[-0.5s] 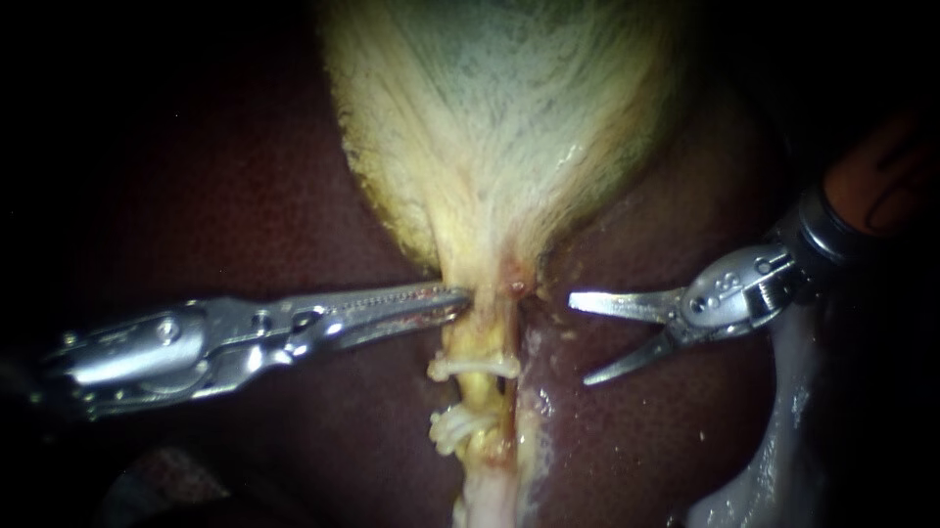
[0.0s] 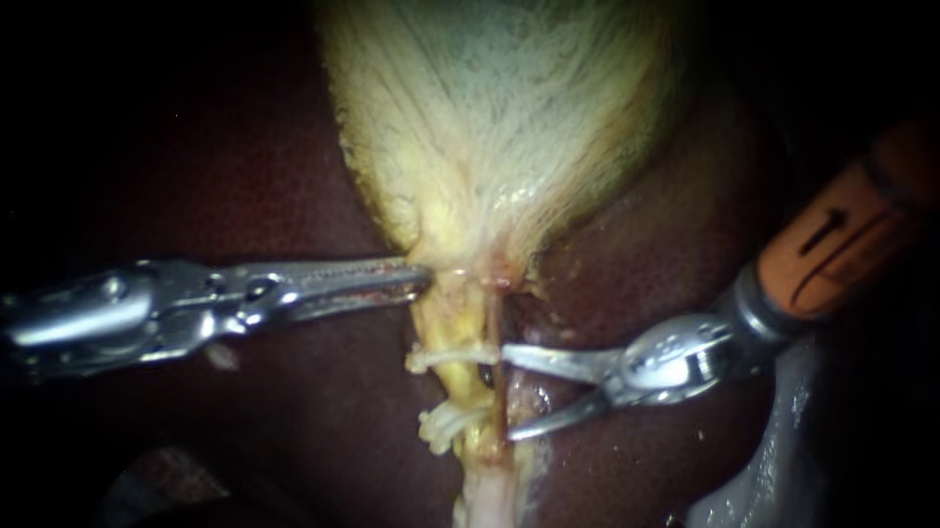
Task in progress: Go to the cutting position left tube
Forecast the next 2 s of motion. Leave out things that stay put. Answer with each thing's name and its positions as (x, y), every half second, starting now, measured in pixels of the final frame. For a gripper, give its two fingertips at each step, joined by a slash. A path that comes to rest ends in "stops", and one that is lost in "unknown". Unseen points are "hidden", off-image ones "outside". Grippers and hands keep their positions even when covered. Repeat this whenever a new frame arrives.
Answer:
yellowish duct with white clips: (460, 358) (446, 362) (448, 374) (440, 369) (435, 367)
left gripper: (433, 274)/(426, 287) (410, 285)/(402, 299) (419, 307)/(413, 321) (421, 299)/(415, 314) (423, 295)/(416, 309)
right gripper: (502, 352)/(508, 436) (467, 377)/(473, 452) (436, 370)/(436, 436) (392, 384)/(400, 452) (366, 393)/(378, 462)

